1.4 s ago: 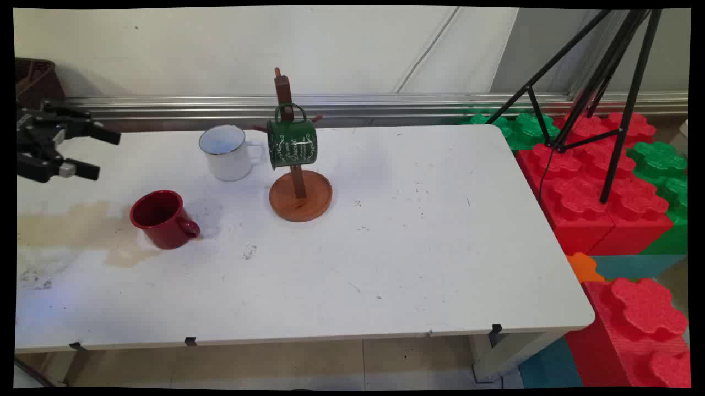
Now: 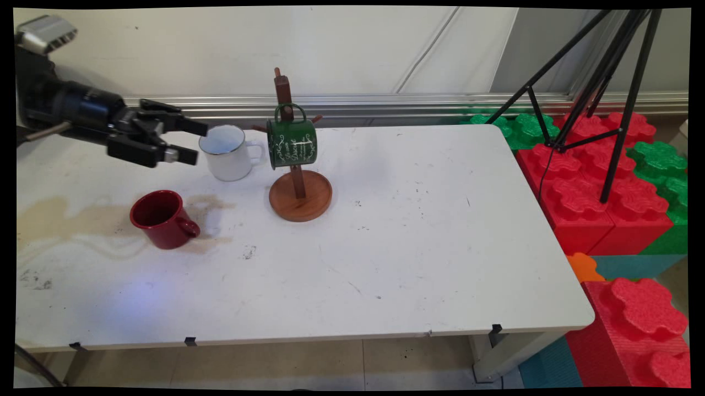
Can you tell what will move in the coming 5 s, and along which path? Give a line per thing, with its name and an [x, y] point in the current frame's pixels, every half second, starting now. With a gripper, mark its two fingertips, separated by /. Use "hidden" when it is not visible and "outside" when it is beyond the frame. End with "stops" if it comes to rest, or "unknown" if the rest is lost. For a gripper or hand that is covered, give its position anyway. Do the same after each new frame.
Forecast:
green mug with white lettering: [292, 140] [292, 140] [292, 140] [292, 140] [292, 140] [292, 140] [295, 141] [296, 139] [293, 140] [285, 146] [264, 150]
black robot gripper: [196, 158]/[206, 131] [230, 165]/[236, 139] [257, 168]/[260, 143] [277, 168]/[280, 144] [291, 168]/[292, 145] [301, 166]/[300, 145] [304, 160]/[303, 152] [305, 156]/[304, 151] [301, 158]/[300, 154] [291, 166]/[291, 160] [267, 172]/[268, 167]

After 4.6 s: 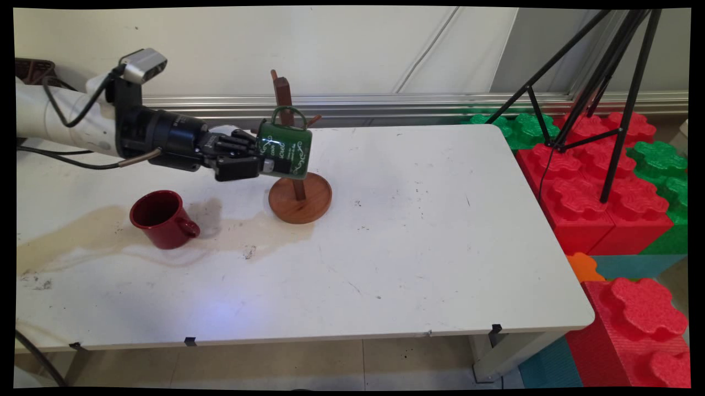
green mug with white lettering: [283, 147] [259, 150] [229, 154] [197, 154] [171, 152] [148, 148] [137, 147] [131, 150] [131, 158] [134, 165] [138, 171]
black robot gripper: [289, 167]/[289, 162] [262, 173]/[262, 168] [229, 179]/[231, 173] [197, 179]/[198, 174] [169, 176]/[170, 172] [147, 172]/[148, 168] [136, 170]/[137, 165] [129, 171]/[131, 167] [127, 178]/[129, 173] [128, 184]/[130, 179] [130, 190]/[132, 186]

